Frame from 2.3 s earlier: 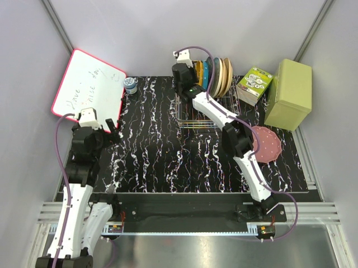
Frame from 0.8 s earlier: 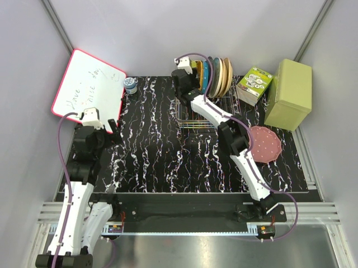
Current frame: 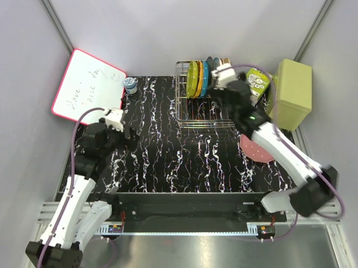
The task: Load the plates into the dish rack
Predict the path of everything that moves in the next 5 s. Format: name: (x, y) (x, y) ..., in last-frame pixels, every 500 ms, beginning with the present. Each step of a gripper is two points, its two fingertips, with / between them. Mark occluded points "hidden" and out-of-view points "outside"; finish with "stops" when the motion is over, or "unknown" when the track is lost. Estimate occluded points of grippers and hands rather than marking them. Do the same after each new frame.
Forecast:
pink dotted plate: (261, 145) (261, 145) (261, 145) (258, 145) (243, 153) (216, 160) (198, 162) (191, 162) stops
robot's left gripper: (120, 131)/(139, 136) (122, 126)/(141, 136) (116, 126)/(136, 135) (117, 127)/(137, 135) (117, 124)/(137, 131) (118, 126)/(138, 130) (99, 131)/(121, 129) (124, 148)/(140, 144) (145, 157)/(158, 153) (163, 161)/(173, 159) (173, 163)/(176, 163)
robot's right gripper: (220, 93)/(240, 84) (252, 143)/(260, 136) (254, 146)/(254, 146) (245, 150)/(245, 150) (233, 158)/(233, 158) (202, 164)/(202, 164) (174, 166)/(174, 166) (195, 127)/(207, 119) (217, 145)/(230, 148) (208, 149)/(217, 155) (203, 151)/(211, 158)

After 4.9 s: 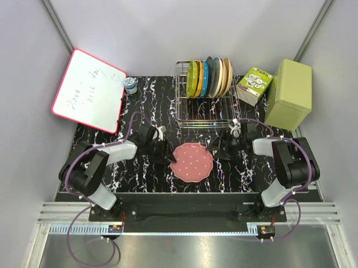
pink dotted plate: (191, 162) (195, 163) (195, 160) (186, 142) (178, 88) hidden (180, 63) (185, 69) (186, 72) (183, 73) (183, 75)
robot's left gripper: (170, 163)/(176, 161) (177, 163)/(177, 163) (176, 163)/(178, 163) (131, 116)/(149, 121) (107, 134)/(127, 136) (98, 133)/(120, 131) (99, 133)/(120, 131) (99, 133)/(120, 131) stops
robot's right gripper: (206, 149)/(214, 156) (197, 158)/(203, 163) (200, 159)/(202, 161) (199, 143)/(201, 143) (176, 82)/(180, 80) (179, 71)/(183, 69) (182, 60)/(186, 59) (185, 68)/(188, 67) (187, 67)/(190, 66) (183, 71)/(187, 70) (183, 73)/(186, 72)

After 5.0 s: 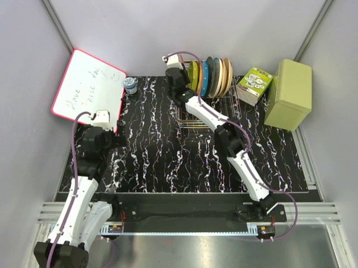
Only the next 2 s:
robot's left gripper: (101, 134)/(122, 133) (102, 135)/(123, 134) (103, 135)/(124, 134) (98, 132)/(120, 131) (97, 121)/(119, 122)
robot's right gripper: (183, 72)/(186, 72) (182, 78)/(185, 77) (181, 76)/(188, 74) (181, 65)/(198, 59) (234, 83)/(256, 81)

